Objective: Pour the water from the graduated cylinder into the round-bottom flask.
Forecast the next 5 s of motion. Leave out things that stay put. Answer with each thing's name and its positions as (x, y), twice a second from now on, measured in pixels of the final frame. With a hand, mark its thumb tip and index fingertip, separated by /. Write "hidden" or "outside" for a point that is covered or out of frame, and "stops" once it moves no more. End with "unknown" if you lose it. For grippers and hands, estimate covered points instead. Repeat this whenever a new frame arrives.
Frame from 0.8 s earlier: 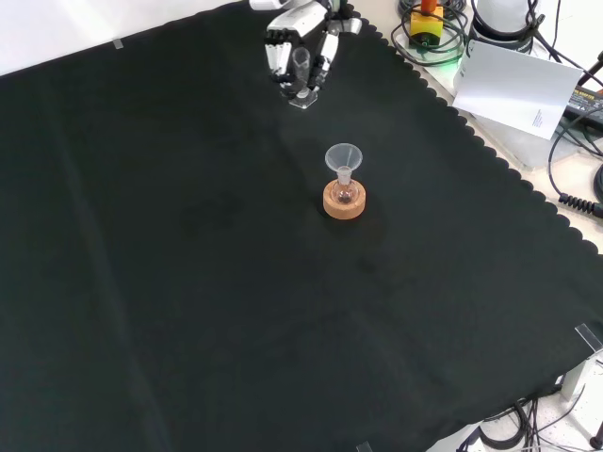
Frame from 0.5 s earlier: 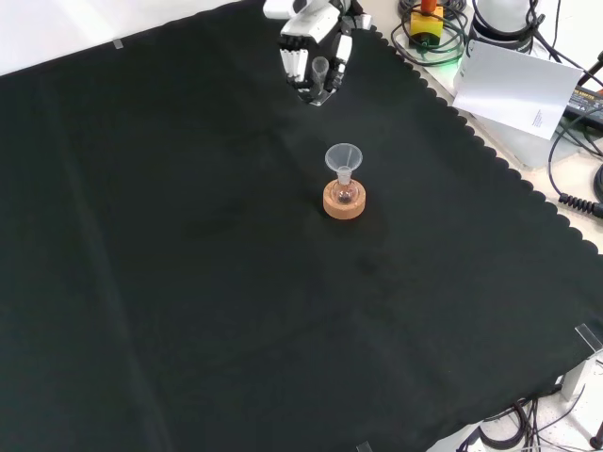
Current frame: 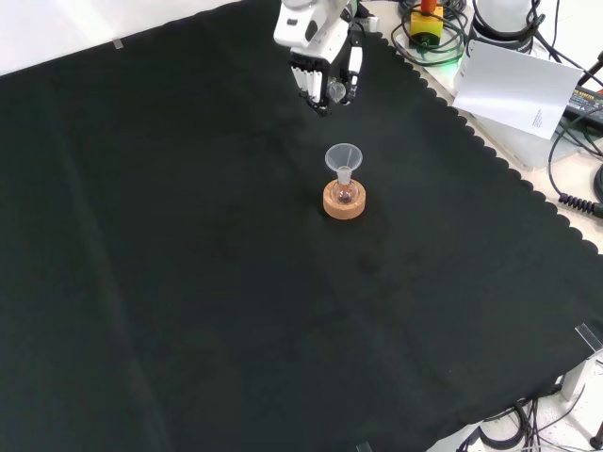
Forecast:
clear graduated cylinder: (334, 91) (339, 101) (335, 105) (331, 109) (332, 109) (331, 107) (332, 107) stops
white five-fingered robot hand: (346, 99)/(326, 111) (351, 108)/(332, 122) (348, 113)/(328, 128) (344, 117)/(324, 133) (344, 116)/(324, 132) (343, 112)/(323, 129) (343, 111)/(324, 128) stops

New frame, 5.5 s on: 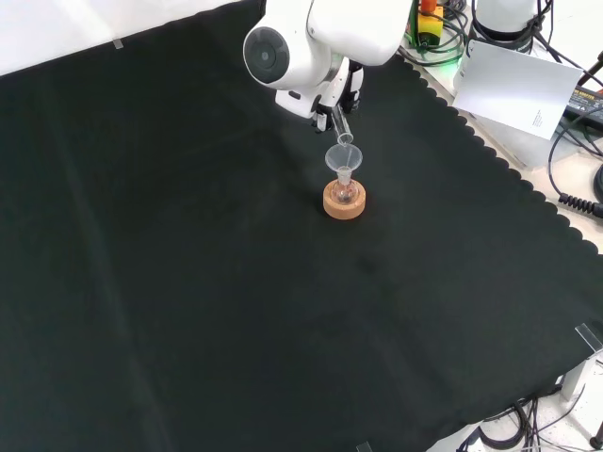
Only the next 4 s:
clear graduated cylinder: (335, 109) (333, 108) (333, 108) (334, 108) (334, 108) (334, 109) (331, 108) (326, 102) (321, 94)
white five-fingered robot hand: (347, 109)/(327, 128) (344, 107)/(324, 126) (344, 106)/(324, 125) (345, 106)/(325, 125) (345, 106)/(326, 125) (344, 106)/(325, 125) (342, 108)/(323, 126) (339, 105)/(318, 122) (335, 101)/(315, 116)

